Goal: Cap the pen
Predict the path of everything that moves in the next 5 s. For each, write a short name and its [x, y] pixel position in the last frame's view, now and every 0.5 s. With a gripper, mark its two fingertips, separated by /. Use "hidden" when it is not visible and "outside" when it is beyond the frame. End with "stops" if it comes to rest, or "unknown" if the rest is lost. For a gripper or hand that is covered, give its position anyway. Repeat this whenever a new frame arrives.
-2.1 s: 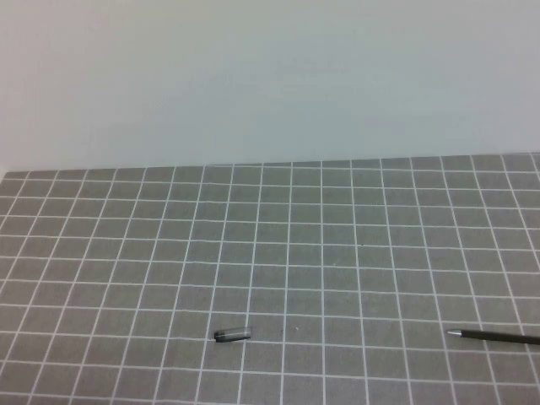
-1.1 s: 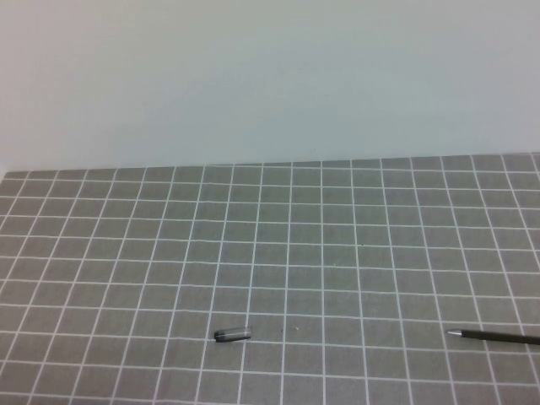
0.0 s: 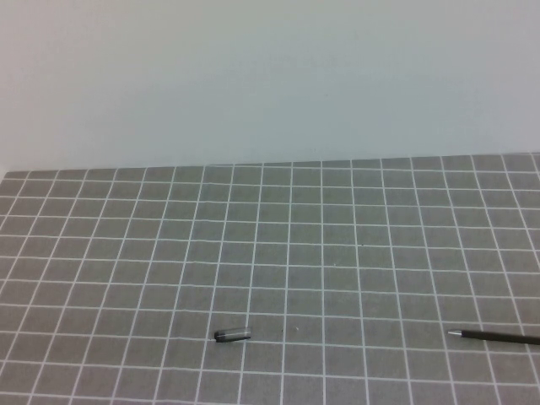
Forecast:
left gripper: outside outside outside outside outside outside outside outside [35, 331]/[37, 313] [72, 334]/[75, 317] [171, 346]/[176, 332]

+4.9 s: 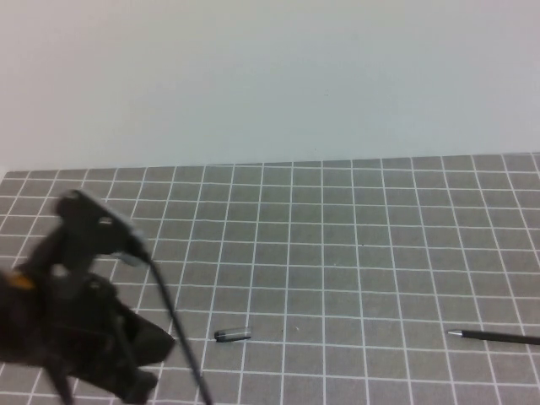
clear and black pen cap: [233, 335] [233, 335] [233, 335] [233, 335] [233, 335] [231, 335] [240, 300] [243, 259] [191, 274] [168, 267] [188, 229]
left gripper: [167, 354]/[172, 340] [189, 314]/[192, 299] [212, 334]/[222, 308] [221, 344]/[234, 314] [221, 348]/[232, 322] [220, 342]/[223, 329] [226, 310]/[228, 297] [229, 273]/[225, 257] [175, 287]/[171, 271] [153, 280]/[148, 264] [175, 241]/[170, 227]

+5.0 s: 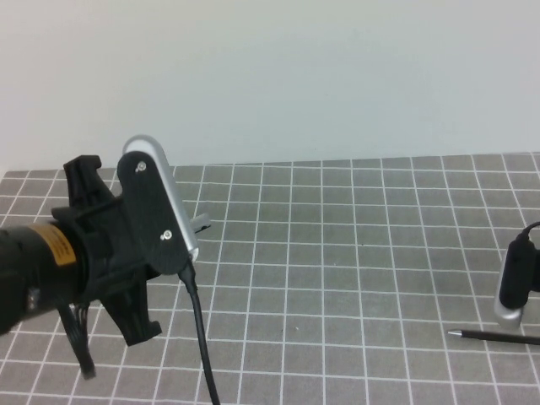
clear and black pen cap: [188, 229] [191, 223] [192, 220] [191, 220] [191, 219] [186, 221] [187, 256] [188, 291] [202, 316] [210, 327] [213, 332]
black pen: [513, 338] [513, 338] [505, 336] [515, 333] [523, 305] [437, 256] [381, 301] [325, 345] [316, 374] [310, 389] [302, 392]
left gripper: [175, 241]/[170, 227] [178, 235]/[172, 221] [179, 233]/[173, 219] [178, 233]/[172, 219] [178, 231]/[172, 217] [175, 231]/[172, 215] [175, 263]/[174, 247] [174, 295]/[177, 279] [188, 317]/[191, 301] [197, 326]/[201, 310] [200, 329]/[204, 312]
right gripper: outside outside outside outside outside [481, 292]/[488, 280] [429, 341]/[436, 329] [377, 390]/[385, 378] outside outside outside

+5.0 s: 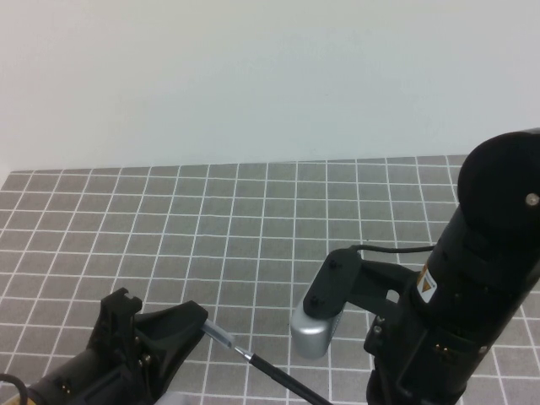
clear and black pen cap: [213, 332] [215, 335] [218, 337] [214, 336] [212, 343] [215, 347] [221, 350] [224, 354] stops
black pen: [302, 392] [298, 392] [297, 394] [296, 395] [296, 395] [294, 396] [292, 397] [290, 399] [285, 390] [282, 395] [284, 391]
left gripper: [200, 329]/[204, 312] [202, 332]/[207, 316] [205, 335]/[209, 318] [201, 333]/[205, 316] [198, 340]/[203, 323] [202, 344]/[206, 328] [208, 346]/[212, 330] [211, 350]/[216, 334] stops

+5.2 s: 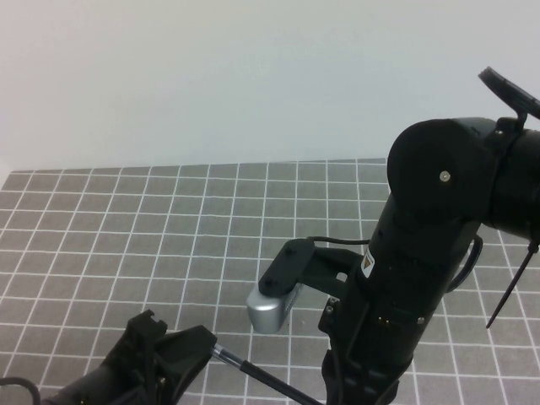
clear and black pen cap: [223, 354] [228, 344] [257, 312] [317, 255] [381, 229] [378, 232] [387, 255] [387, 263] [386, 265] stops
black pen: [284, 388] [287, 378] [304, 343] [351, 286] [395, 260] [388, 264] [397, 289] [397, 299] [397, 301] stops
left gripper: [208, 352]/[213, 336] [221, 355]/[224, 327] [211, 357]/[216, 301] [163, 315]/[153, 255] [139, 257]/[84, 224] [122, 253]/[93, 226] [139, 283]/[114, 257] [139, 281]/[114, 256] outside outside outside
right gripper: outside [332, 403]/[342, 398] [342, 374]/[351, 364] [376, 321]/[386, 311] [403, 296]/[414, 292] [394, 300]/[405, 296] [401, 321]/[412, 317] [400, 330]/[413, 327] [425, 287]/[442, 282] [449, 245]/[470, 238] [469, 211]/[494, 202]

